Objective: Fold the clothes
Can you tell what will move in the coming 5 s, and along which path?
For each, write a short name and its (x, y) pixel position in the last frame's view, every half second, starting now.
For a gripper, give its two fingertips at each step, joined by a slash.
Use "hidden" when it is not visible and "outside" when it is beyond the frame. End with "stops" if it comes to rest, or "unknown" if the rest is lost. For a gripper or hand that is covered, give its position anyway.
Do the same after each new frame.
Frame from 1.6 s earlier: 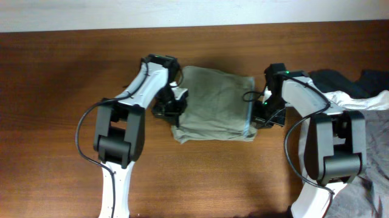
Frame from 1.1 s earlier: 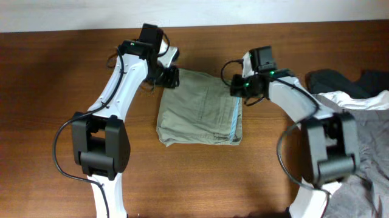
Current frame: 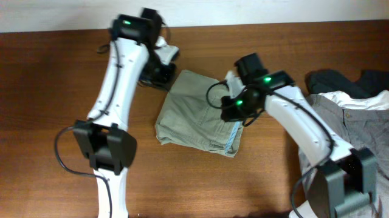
folded olive-green shorts: (199, 114) (198, 115) (196, 117) (199, 113) (202, 108) (202, 107) (204, 106) (195, 100) (138, 80) (90, 95) (87, 107)
robot's left gripper: (166, 90)/(170, 91) (170, 146)/(173, 146) (141, 119)/(148, 118) (143, 146)/(147, 144) (162, 130)/(162, 130) (148, 102)/(162, 96) (168, 131)/(185, 115) (189, 123)/(189, 123) (116, 62)/(116, 61) (84, 113)/(85, 113) (67, 123)/(76, 113)
robot's right gripper: (222, 118)/(222, 118) (217, 143)/(217, 143) (216, 146)/(216, 146) (214, 146)/(214, 146) (221, 101)/(222, 101) (231, 103)/(232, 103) (233, 111)/(233, 111) (233, 113)/(234, 113) (243, 87)/(245, 86) stops

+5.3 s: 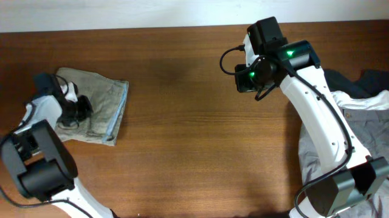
folded olive-green shorts: (87, 107) (92, 80) stops
robot's left gripper: (91, 114)/(91, 114) (98, 78)/(99, 77) (38, 60)/(62, 58) (42, 98)/(90, 101) (59, 127)/(102, 128) (59, 127)/(102, 128) (59, 127)/(102, 128) (60, 128)/(103, 129) (95, 109)/(131, 119) (111, 135)/(145, 145) (111, 135)/(144, 144)
robot's right gripper: (241, 84)/(244, 84) (240, 80)/(242, 80) (248, 63)/(255, 62) (291, 91)/(336, 79) (297, 75)/(347, 67) (284, 132)/(319, 132) (276, 133)/(308, 131) stops

